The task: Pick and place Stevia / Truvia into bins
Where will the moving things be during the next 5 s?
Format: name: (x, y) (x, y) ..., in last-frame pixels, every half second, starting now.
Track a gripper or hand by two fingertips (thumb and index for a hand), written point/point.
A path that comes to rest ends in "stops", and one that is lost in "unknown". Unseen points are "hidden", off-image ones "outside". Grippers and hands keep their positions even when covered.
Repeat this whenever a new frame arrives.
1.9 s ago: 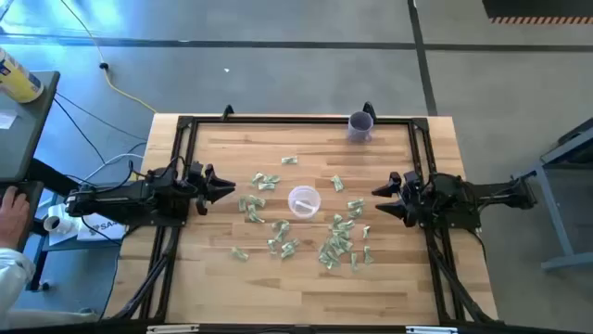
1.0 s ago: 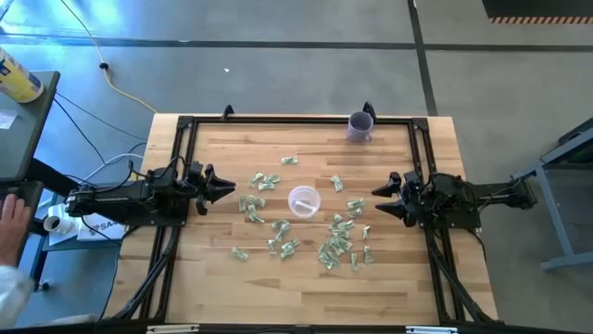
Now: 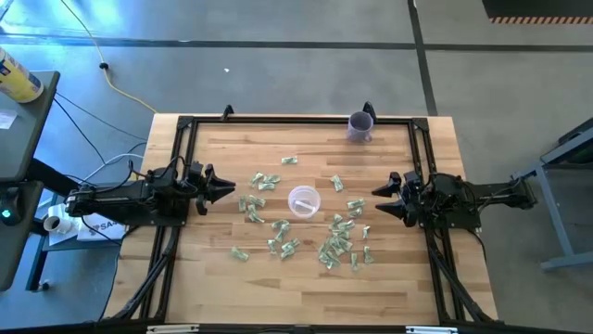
robot's left gripper: (235, 185)/(234, 190) (235, 185)/(234, 190) (235, 185)/(234, 190) (234, 184)/(233, 187) (234, 182)/(233, 181) (234, 182)/(233, 181) (234, 181)/(233, 180) stops
robot's right gripper: (375, 206)/(371, 194) (375, 206)/(371, 194) (375, 206)/(371, 194) (377, 212)/(371, 198) (373, 198)/(372, 184) (379, 170)/(378, 166) (389, 155)/(386, 154) (367, 179)/(369, 178) (361, 191)/(369, 185) (348, 188)/(359, 181) (330, 184)/(342, 178)

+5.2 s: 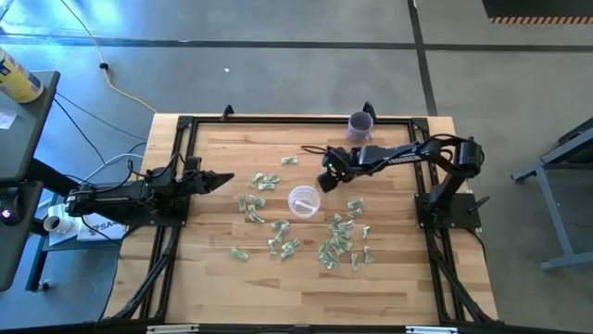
green and white sweetener packet: hidden hidden hidden hidden (337, 184) (337, 184) (337, 184) (323, 181) (308, 184) (304, 202) (304, 207)
robot's right gripper: (328, 180)/(340, 174) (322, 182)/(335, 179) (327, 178)/(340, 174) (335, 178)/(347, 170) (336, 182)/(342, 172) (340, 188)/(338, 176) (344, 187)/(343, 180) (333, 178)/(333, 178) (310, 189)/(310, 188) (307, 207)/(307, 204) (292, 179)/(296, 167)

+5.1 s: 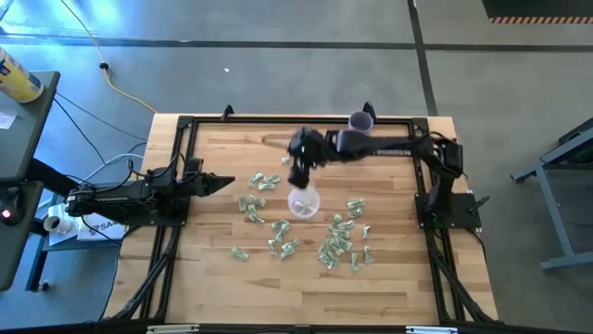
robot's right gripper: (290, 168)/(295, 157) (288, 169)/(292, 158) (286, 162)/(290, 152) (287, 156)/(290, 145) (293, 163)/(295, 152) (295, 164)/(296, 153) (280, 161)/(284, 151) (291, 162)/(298, 153) (276, 160)/(280, 153) (292, 152)/(293, 141) (290, 159)/(293, 149)

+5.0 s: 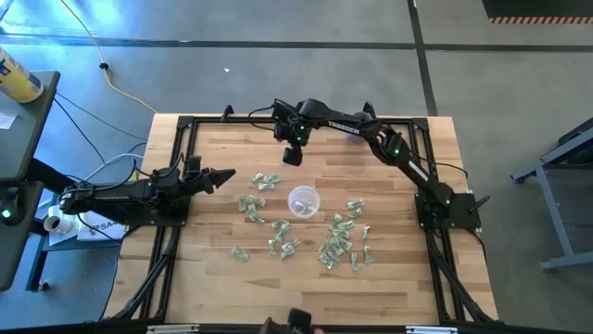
hand on the right: outside outside outside (317, 332)/(324, 326) outside outside outside outside (329, 331)/(345, 320) outside outside
robot's left gripper: (234, 171)/(235, 172) (234, 171)/(235, 172) (234, 170)/(235, 171) (234, 171)/(235, 171) (234, 170)/(234, 171) (234, 170)/(235, 171) (234, 170)/(235, 171) (231, 165)/(233, 166) (211, 148)/(213, 145) (210, 145)/(211, 141) (216, 145)/(217, 141)
robot's right gripper: (290, 159)/(293, 149) (286, 158)/(293, 149) (290, 160)/(296, 152) (306, 163)/(308, 152) (280, 169)/(282, 158) (280, 149)/(289, 146) (290, 155)/(297, 153) (300, 152)/(301, 152) (311, 135)/(313, 134) (303, 124)/(305, 123) (301, 125)/(304, 125)

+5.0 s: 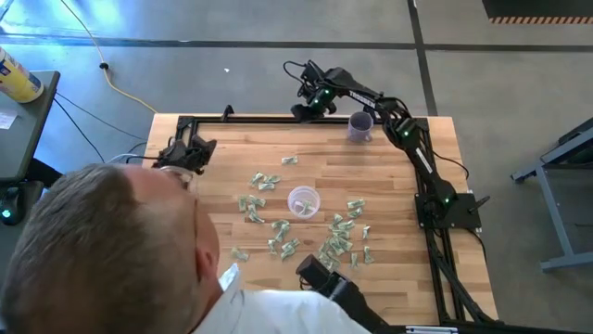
robot's left gripper: (216, 145)/(216, 141) (220, 143)/(221, 139) (234, 157)/(235, 156) (237, 163)/(238, 163) stops
robot's right gripper: (301, 125)/(304, 125) (299, 140)/(301, 138) (293, 161)/(294, 156) (287, 161)/(290, 149) (291, 163)/(297, 152) (291, 168)/(291, 156) (273, 162)/(279, 153) (278, 153)/(290, 146) (295, 158)/(294, 144) (269, 161)/(274, 149) (278, 156)/(287, 147)

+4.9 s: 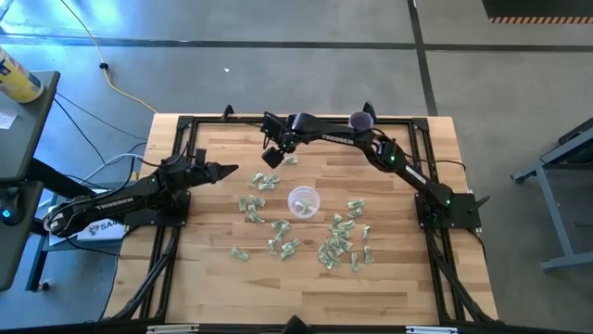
robot's left gripper: (237, 167)/(238, 166) (237, 169)/(239, 168) (237, 169)/(239, 168) (237, 166)/(238, 165) (237, 166)/(238, 165) (236, 168)/(237, 167) (237, 170)/(238, 170) (248, 164)/(249, 164) (279, 156)/(280, 157) (281, 160)/(281, 160) (290, 161)/(290, 162)
robot's right gripper: (276, 156)/(286, 147) (293, 162)/(302, 154) (285, 154)/(286, 154) (291, 151)/(291, 151) (295, 145)/(295, 145) (313, 135)/(313, 135) (299, 142)/(299, 142) (327, 132)/(327, 132) (356, 122)/(356, 122) (358, 121)/(358, 121) (359, 117)/(359, 117)

